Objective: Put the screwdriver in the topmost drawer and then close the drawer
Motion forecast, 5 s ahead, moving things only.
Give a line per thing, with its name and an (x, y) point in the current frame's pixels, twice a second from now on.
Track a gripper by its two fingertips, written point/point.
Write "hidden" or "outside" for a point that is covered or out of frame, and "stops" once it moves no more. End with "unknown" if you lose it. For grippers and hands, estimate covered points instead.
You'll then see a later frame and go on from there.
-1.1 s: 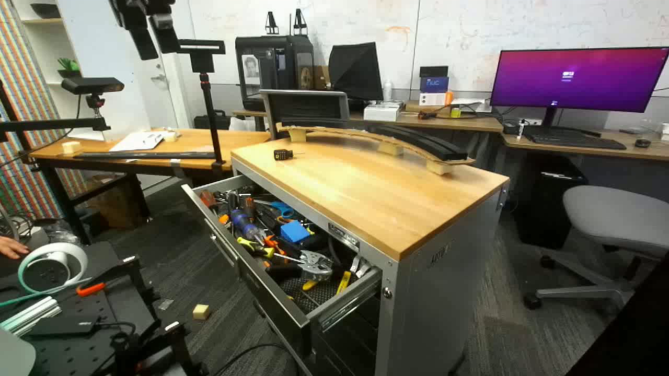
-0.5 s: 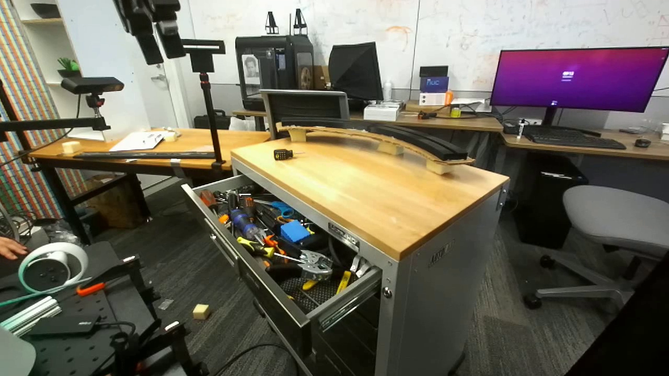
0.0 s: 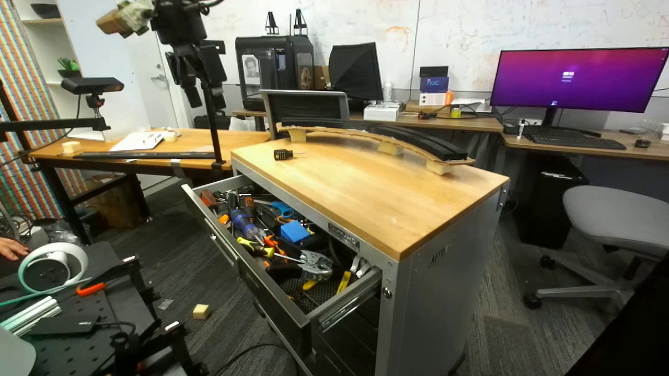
stubby black and yellow screwdriver: (284, 155) (284, 155) (284, 155) (286, 154) (288, 155) (279, 157) (240, 175) (220, 208) (225, 210) (238, 208) (250, 207)
wide metal tool drawer with black front: (280, 248) (280, 248) (280, 248) (280, 248) (280, 248) (280, 248) (280, 248) (281, 247) (285, 246) (297, 242) (310, 238)
gripper: (221, 108)/(199, 107) (248, 134)/(226, 131) (276, 146)/(257, 144) (292, 151)/(280, 149) (298, 154)/(292, 153) (289, 155)/(283, 155) (240, 170)/(231, 169) (219, 192)/(195, 194) (213, 219)/(180, 218) (215, 239)/(205, 236) (241, 223)/(241, 223)

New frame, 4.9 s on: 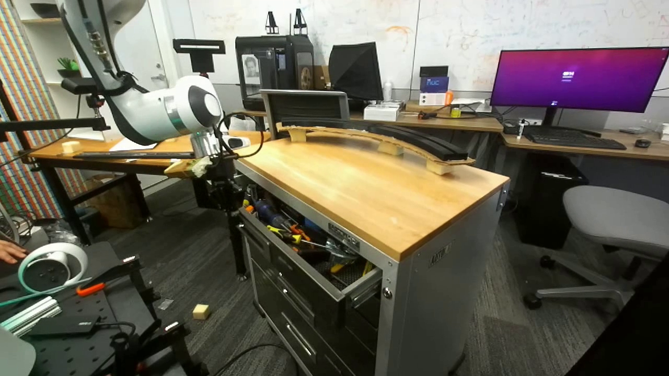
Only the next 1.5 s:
wide metal tool drawer with black front: (307, 239) (328, 232) (336, 229) (336, 229)
gripper: (237, 225)/(236, 224) (259, 206)/(257, 207) (262, 189)/(260, 191) (256, 191)/(241, 199)

